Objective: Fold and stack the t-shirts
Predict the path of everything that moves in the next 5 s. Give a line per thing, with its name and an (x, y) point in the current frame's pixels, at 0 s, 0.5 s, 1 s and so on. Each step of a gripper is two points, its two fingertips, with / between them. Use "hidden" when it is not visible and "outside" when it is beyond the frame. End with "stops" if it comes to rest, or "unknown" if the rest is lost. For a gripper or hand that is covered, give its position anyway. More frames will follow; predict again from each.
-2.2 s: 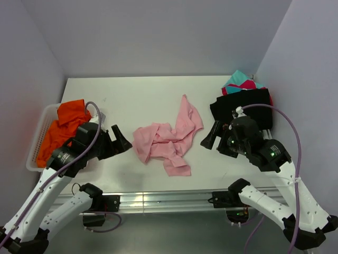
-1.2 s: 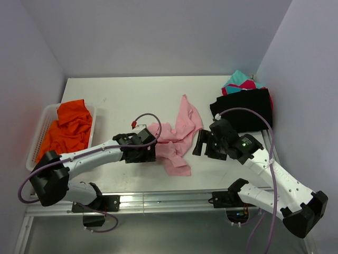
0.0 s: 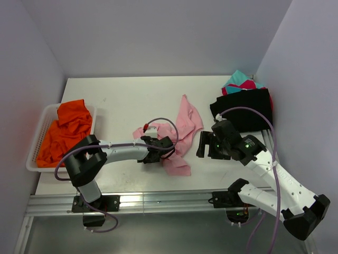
pink t-shirt: (170, 138) (170, 138) (170, 137) (171, 137) (170, 136) (167, 126) (174, 119) (171, 116) (165, 95) (161, 90) (160, 112)
robot's left gripper: (141, 158)/(151, 157) (144, 159)/(144, 159) (147, 152)/(147, 152) (141, 154)/(141, 154) (136, 156)/(136, 156) (133, 112)/(133, 112) (84, 89)/(84, 89) (119, 72)/(119, 72) (112, 43)/(112, 43) (108, 107)/(108, 107) (110, 150)/(122, 137)
robot's right gripper: (197, 154)/(214, 155) (197, 154)/(213, 156) (186, 162)/(201, 162) (179, 165)/(193, 164) (183, 166)/(183, 166) (189, 104)/(189, 104) (261, 108)/(261, 108) (207, 83)/(207, 83) (224, 39)/(224, 39) (208, 114)/(208, 114) (190, 143)/(204, 146)

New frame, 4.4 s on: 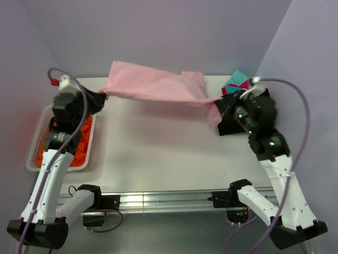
pink t-shirt: (161, 87) (160, 109) (160, 122) stops
robot's left gripper: (105, 94)/(105, 94) (110, 156)/(123, 144) (115, 137)/(126, 127) (122, 132)/(126, 129) (122, 132)/(125, 129) (107, 118)/(121, 108) (104, 146)/(118, 136) (104, 170)/(114, 158) (104, 173)/(111, 161) (105, 166)/(108, 161) (106, 159)/(106, 159)
robot's right gripper: (215, 101)/(215, 101) (190, 144)/(204, 147) (194, 134)/(195, 135) (206, 152)/(206, 152) (208, 158)/(208, 158) (207, 136)/(217, 140) (212, 155)/(221, 159) (210, 166)/(219, 171) (211, 166)/(222, 171) (213, 167)/(224, 171) (210, 170)/(220, 174)

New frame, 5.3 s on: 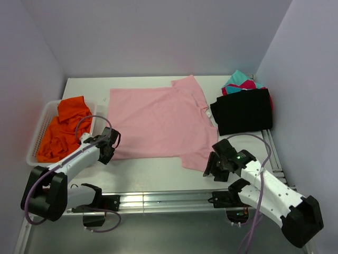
pink t-shirt: (160, 123) (160, 123) (159, 123) (158, 123) (158, 123) (159, 123) (160, 118) (158, 112) stops
robot's left gripper: (107, 158)/(107, 158) (104, 156)/(104, 156) (102, 157)/(102, 157) (102, 157)/(102, 157) (101, 155)/(101, 155) (102, 153)/(102, 153) (104, 133)/(104, 133) (103, 119)/(103, 119) (99, 116)/(110, 103) (95, 123)/(105, 111) (95, 128)/(104, 116)
robot's right gripper: (204, 175)/(214, 179) (201, 169)/(210, 173) (205, 167)/(215, 171) (207, 168)/(209, 169) (208, 168)/(208, 168) (209, 161)/(209, 161) (206, 136)/(206, 136) (200, 108)/(200, 108) (202, 106)/(216, 113) (209, 103)/(209, 103) (197, 116)/(197, 116)

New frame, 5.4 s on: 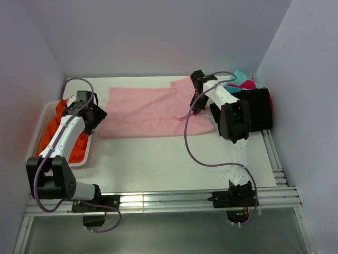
robot's left gripper: (92, 131)/(103, 119) (93, 133)/(103, 121) (94, 136)/(105, 125) (97, 134)/(108, 124) (98, 137)/(108, 126) (97, 137)/(108, 126) (96, 135)/(107, 124) (97, 133)/(108, 123) (102, 144)/(113, 133) (102, 136)/(112, 125) (106, 134)/(113, 126)
robot's right gripper: (195, 114)/(195, 114) (189, 108)/(189, 108) (179, 88)/(189, 95) (195, 99)/(195, 99) (189, 115)/(189, 115) (188, 117)/(188, 117) (174, 97)/(180, 102) (186, 100)/(195, 105) (202, 137)/(211, 142) (201, 125)/(210, 130) (202, 123)/(208, 127)

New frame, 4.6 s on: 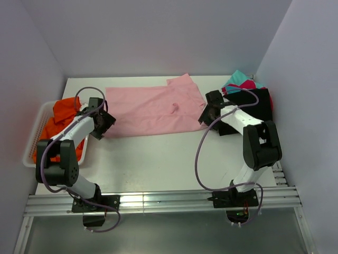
pink t-shirt: (155, 109) (156, 109) (160, 111) (165, 123) (166, 126) stops
white plastic basket: (58, 134) (57, 134) (57, 134) (56, 146) (57, 148) stops
orange t-shirt: (60, 132) (60, 132) (60, 132) (59, 143) (60, 146) stops
robot's left gripper: (103, 136)/(112, 125) (108, 133)/(111, 129) (110, 133)/(110, 133) (110, 150)/(110, 150) (99, 136)/(109, 123) (112, 104)/(122, 96) (116, 106)/(125, 99) (115, 110)/(124, 103) (110, 108)/(119, 101) (108, 119)/(117, 111) (109, 117)/(117, 110)
robot's right gripper: (202, 123)/(211, 129) (204, 125)/(206, 126) (208, 128)/(208, 128) (217, 144)/(217, 144) (215, 127)/(226, 133) (200, 87)/(210, 91) (204, 88)/(212, 93) (200, 85)/(206, 91) (193, 89)/(195, 91) (194, 91)/(195, 91) (197, 90)/(202, 94)

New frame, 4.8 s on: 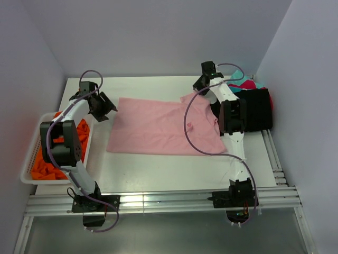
robot's left gripper: (108, 118)/(117, 110) (110, 119)/(117, 112) (111, 120)/(118, 113) (110, 121)/(117, 113) (111, 107)/(118, 100) (115, 104)/(121, 96) (126, 101)/(130, 97) (129, 99)/(129, 99) (123, 100)/(123, 100) (119, 99)/(119, 99) (115, 106)/(115, 106)
robot's right gripper: (195, 89)/(199, 93) (201, 93)/(206, 96) (201, 94)/(205, 96) (202, 96)/(202, 96) (202, 96)/(202, 96) (205, 94)/(205, 94) (206, 97)/(206, 97) (206, 98)/(206, 98) (207, 89)/(207, 89) (212, 91)/(212, 91) (216, 104)/(216, 104)

